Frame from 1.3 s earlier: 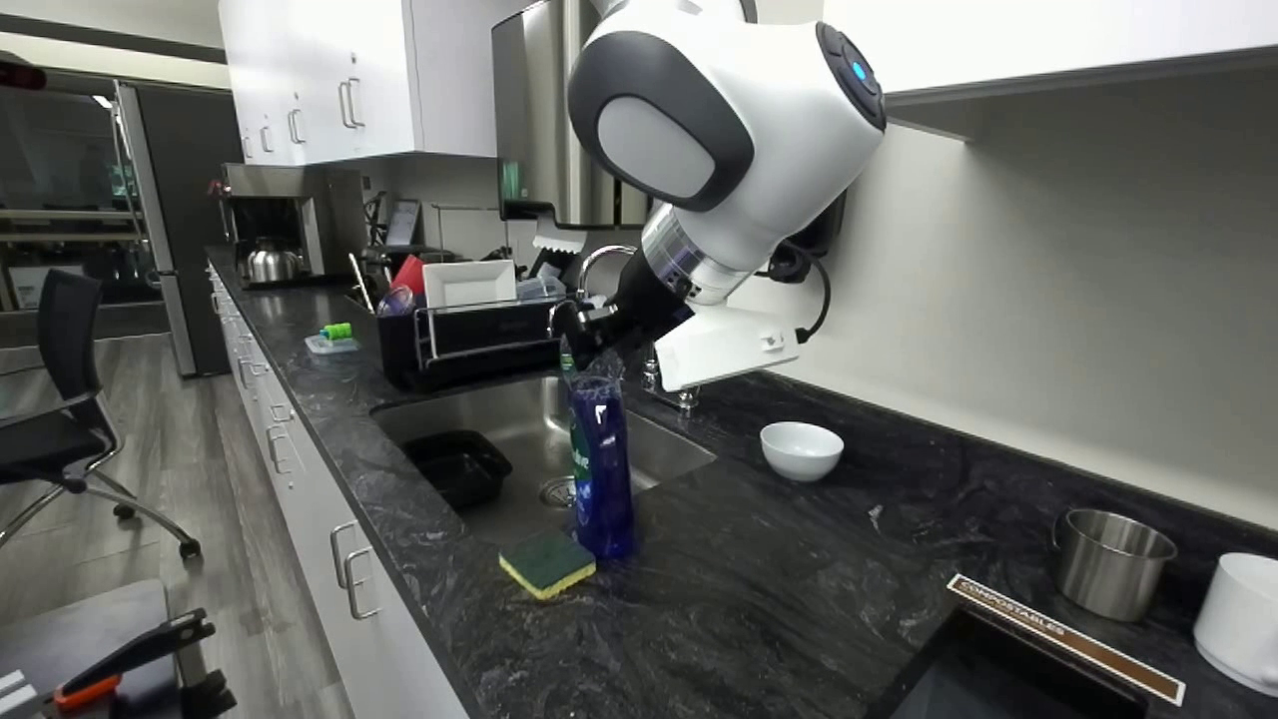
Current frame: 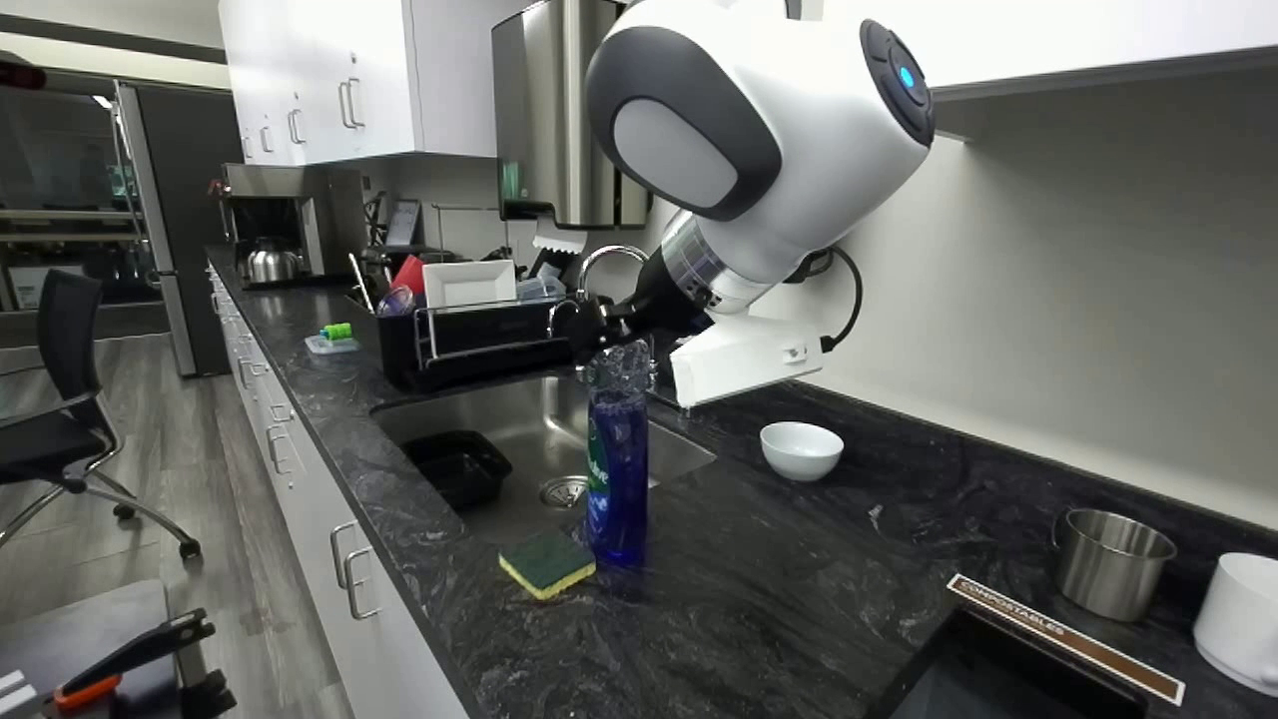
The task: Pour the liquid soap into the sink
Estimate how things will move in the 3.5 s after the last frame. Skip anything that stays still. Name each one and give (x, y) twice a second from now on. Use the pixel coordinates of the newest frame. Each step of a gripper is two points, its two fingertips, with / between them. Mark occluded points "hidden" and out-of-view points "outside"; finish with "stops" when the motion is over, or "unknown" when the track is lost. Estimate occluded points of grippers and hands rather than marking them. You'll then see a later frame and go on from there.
gripper: (654, 342)/(583, 356) (661, 344)/(589, 359) (678, 361)/(601, 377) (699, 385)/(618, 404) (714, 416)/(627, 440) (677, 456)/(580, 493) (595, 361)/(531, 391) (588, 353)/(531, 380)

